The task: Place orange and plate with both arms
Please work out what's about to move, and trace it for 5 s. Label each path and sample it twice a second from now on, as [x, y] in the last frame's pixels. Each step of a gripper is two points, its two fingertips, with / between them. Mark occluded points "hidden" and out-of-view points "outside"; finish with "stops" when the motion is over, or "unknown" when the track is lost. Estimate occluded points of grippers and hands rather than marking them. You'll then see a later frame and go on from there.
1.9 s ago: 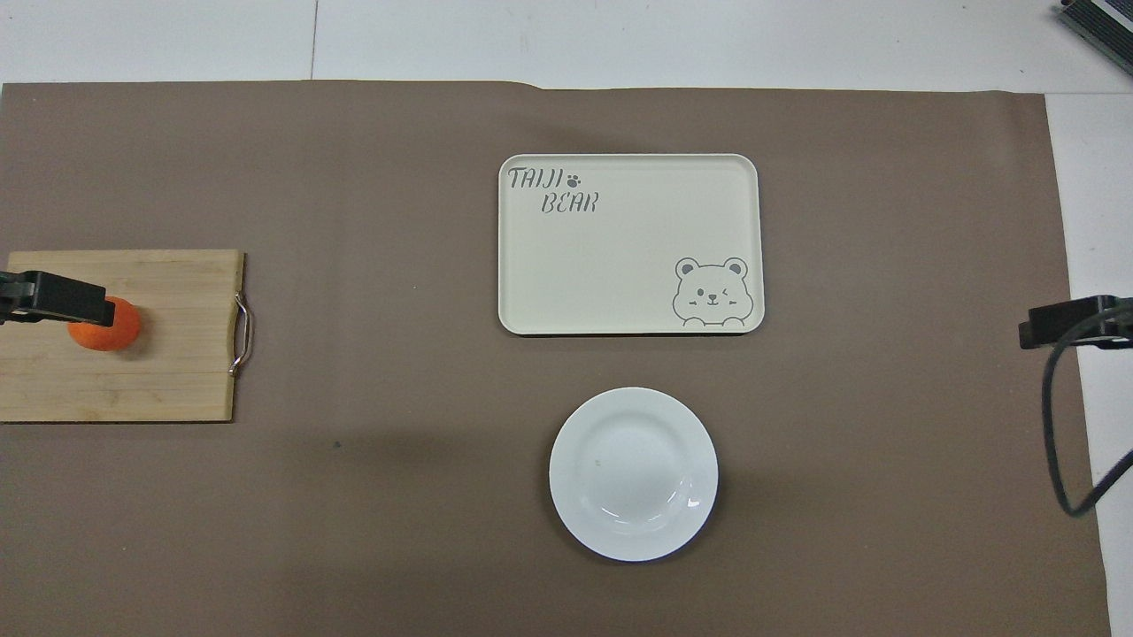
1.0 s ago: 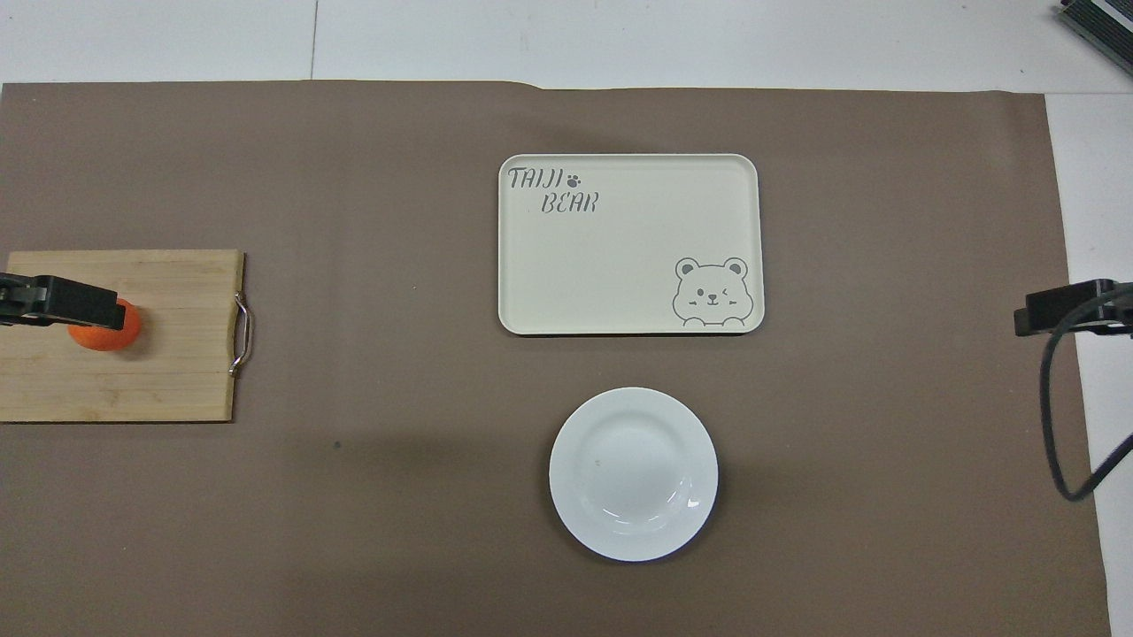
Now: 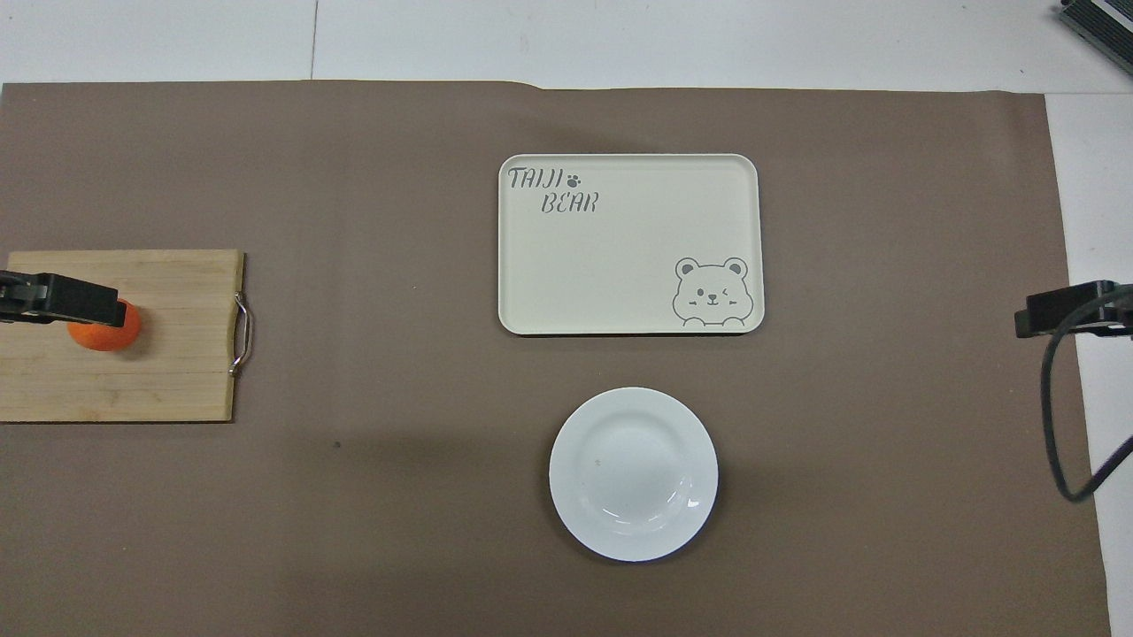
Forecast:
robot's left gripper: [112, 311]/[8, 307] [111, 308]/[7, 304] [112, 303]/[11, 302] [88, 297]/outside [87, 294]/[3, 298] [93, 301]/[18, 304] [119, 299]/[49, 302] [131, 302]/[63, 305] [134, 306]/[67, 309] [129, 313]/[78, 311] [142, 292]/[90, 286]

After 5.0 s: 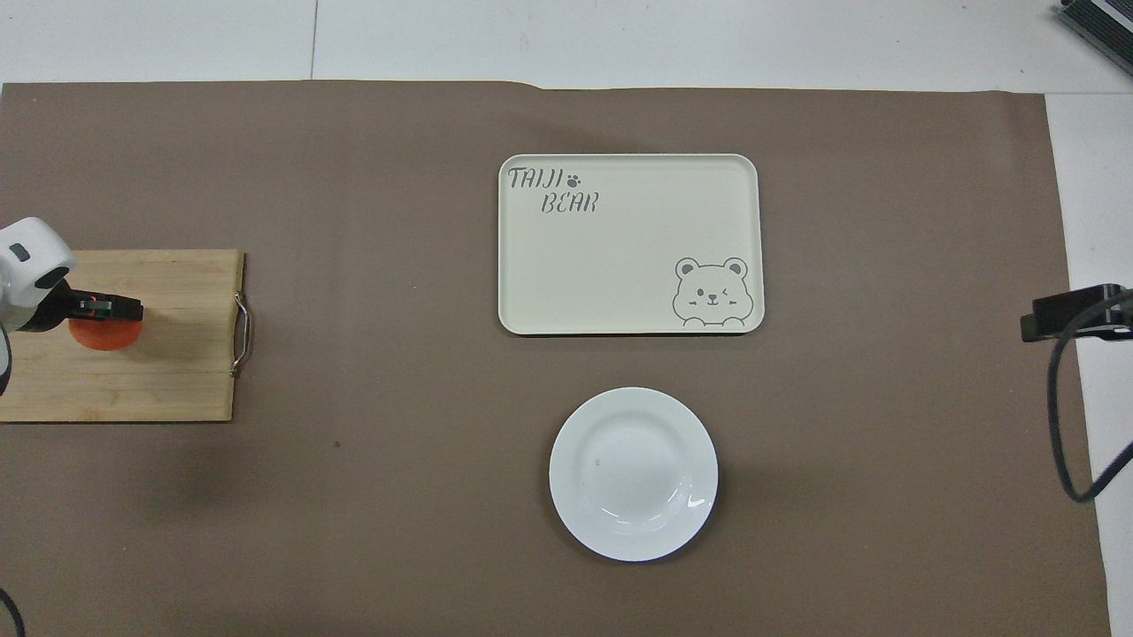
orange: [104, 324] [135, 291] [284, 297] [490, 357] [557, 393] [614, 442] [642, 471] [648, 475] stops
robot's left gripper: [138, 295]/[86, 290] [238, 274]/[188, 261] [361, 300]/[316, 279] [528, 349]/[480, 327] [635, 415]/[580, 406] [666, 450]/[614, 442] [670, 464]/[619, 454] [677, 458]/[612, 447] [626, 393]/[556, 390] [446, 321]/[377, 316] [376, 290]/[304, 290]
robot's right gripper: outside/[1031, 329] outside/[1031, 329] outside/[1030, 331] outside/[1031, 332] outside/[1031, 332] outside/[1034, 333] outside/[1036, 335] outside/[1035, 335] [1118, 355]/[1018, 347] [997, 424]/[925, 422] [907, 439]/[851, 447]

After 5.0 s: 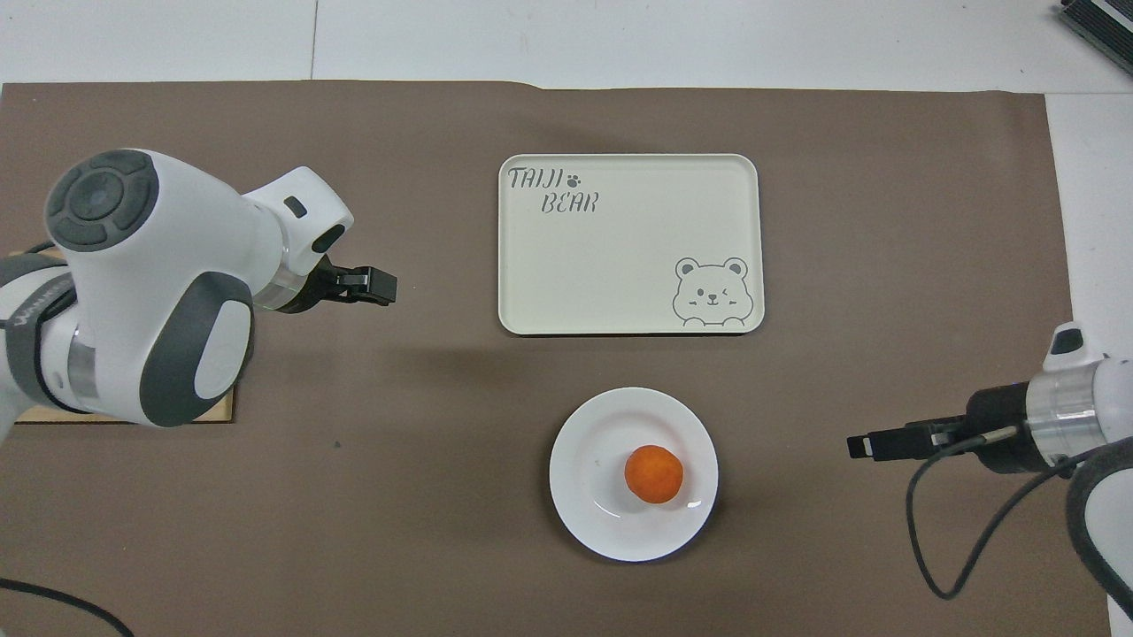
orange: [653, 474] [653, 474] [653, 474] [653, 474] [653, 474] [651, 475] [629, 471] [594, 460] [568, 443] [572, 423] [596, 332]
white plate: [634, 474] [634, 474] [634, 474] [634, 474] [634, 474] [633, 475] [622, 475] [612, 467] [606, 436] [613, 412] [637, 318]
robot's left gripper: [382, 293]/[310, 292] [314, 264]/[236, 268] [257, 272]/[166, 268] [206, 294]/[106, 285] [177, 299]/[77, 297] [160, 288]/[59, 287] [152, 288]/[49, 288] stops
robot's right gripper: [910, 438]/[854, 445] [841, 456]/[792, 469] [766, 458]/[720, 467] [741, 473]/[698, 482] [724, 486]/[697, 489] [711, 486]/[702, 487] [702, 484]/[698, 484] [685, 473]/[683, 473] [680, 452]/[678, 451] [701, 398]/[699, 397] [722, 310]/[721, 309]

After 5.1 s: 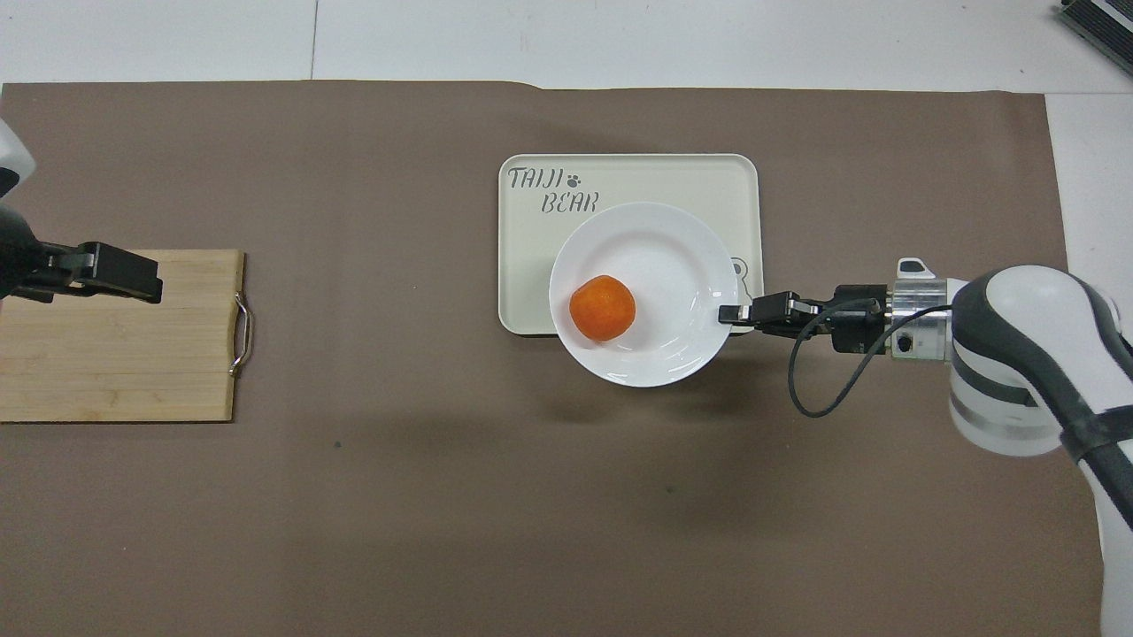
orange: [602, 308] [616, 238] [585, 214] [578, 234] [584, 239] [593, 242] stops
white plate: [643, 294] [644, 213] [622, 215] [615, 232] [620, 237] stops
robot's right gripper: [725, 287]/[724, 285] [706, 231]/[705, 230] [693, 232]/[692, 230] [684, 252]/[683, 251] [695, 259]/[692, 256] [735, 263]/[703, 245] [818, 232]/[759, 225] [934, 246]/[859, 240] [1073, 282]/[981, 273] outside/[1054, 300] outside/[1042, 319]

